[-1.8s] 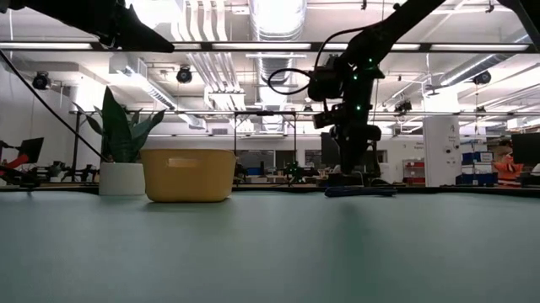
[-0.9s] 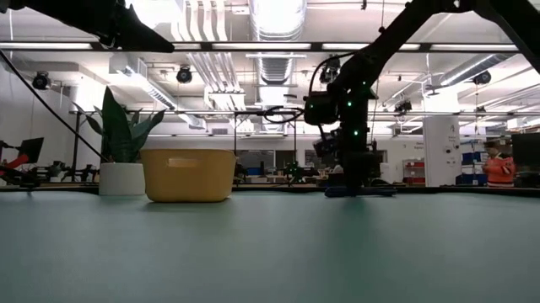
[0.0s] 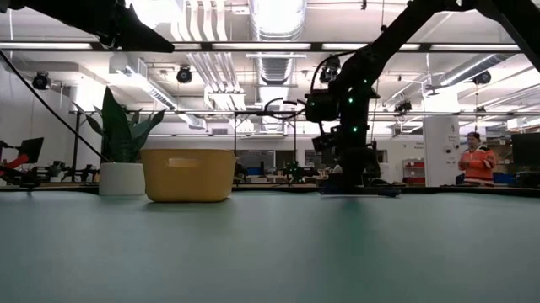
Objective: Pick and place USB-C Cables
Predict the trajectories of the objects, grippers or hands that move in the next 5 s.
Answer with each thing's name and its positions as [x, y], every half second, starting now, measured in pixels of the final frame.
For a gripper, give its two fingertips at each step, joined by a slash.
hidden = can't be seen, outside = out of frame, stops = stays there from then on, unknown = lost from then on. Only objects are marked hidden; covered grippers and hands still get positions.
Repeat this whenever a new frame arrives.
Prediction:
bundled black USB-C cable: [360, 191] [326, 148] [286, 108] [265, 57] [251, 25] [249, 19] [248, 19] [248, 20] [244, 27] [235, 45] [226, 62]
robot's left gripper: [168, 40]/[169, 39] [174, 41]/[175, 39] [184, 33]/[185, 31] [200, 15]/[201, 12] [214, 7]/outside [237, 3]/outside [245, 18]/[249, 7] [247, 14]/[248, 11] [247, 15]/[247, 13] [243, 35]/[244, 33] [224, 64]/[225, 63]
robot's right gripper: [346, 193]/[346, 193] [315, 149]/[315, 149] [276, 98]/[276, 98] [258, 42]/[258, 42] [251, 2]/[251, 2] outside outside outside outside outside [315, 1]/[314, 13]

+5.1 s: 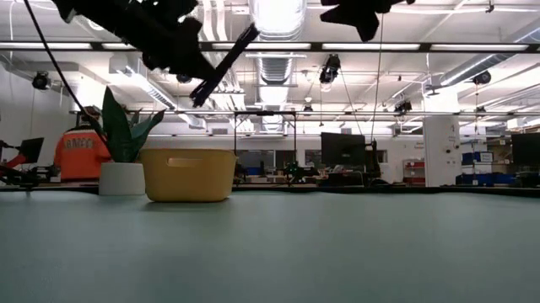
bundled black USB-C cable: [224, 66] [186, 108] [187, 104] [197, 112] [204, 122] [205, 138] [204, 150] [202, 156] stops
robot's left gripper: [219, 70]/[220, 69] [176, 114]/[177, 115] [182, 107]/[184, 106] [196, 112]/[199, 110] [203, 124]/[205, 122] [208, 142]/[211, 140] [207, 149]/[210, 148] [207, 159]/[210, 158] [207, 161]/[212, 158] [208, 160]/[213, 158] [205, 162]/[217, 156]
robot's right gripper: [321, 4]/[320, 16] [333, 24]/[331, 35] [343, 45]/[341, 56] [345, 59]/[341, 69] [353, 71]/[348, 79] [356, 75]/[351, 83] [356, 77]/[352, 85] [358, 79]/[353, 87] stops

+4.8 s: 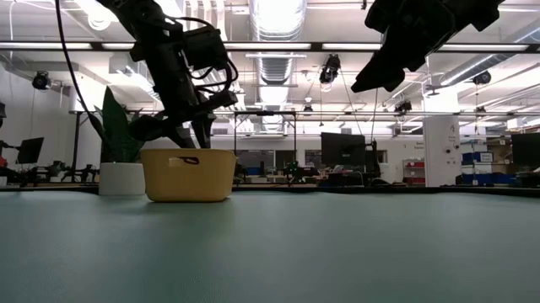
robot's left gripper: [207, 161]/[214, 157] [201, 164]/[221, 153] [204, 147]/[222, 133] [193, 78]/[198, 64] [163, 46]/[158, 37] [141, 50]/[140, 48] [121, 44]/[121, 43] [123, 53]/[123, 53] [124, 58]/[124, 58] [126, 61]/[125, 61] [126, 62]/[125, 62]
robot's right gripper: [359, 81]/[354, 88] [359, 81]/[354, 88] [357, 78]/[351, 85] [363, 57]/[357, 64] [386, 53]/[378, 59] [402, 57]/[397, 60] [421, 45]/[419, 46] [442, 53]/[439, 54] [447, 38]/[443, 40] [442, 45]/[439, 47] [442, 46]/[439, 48]

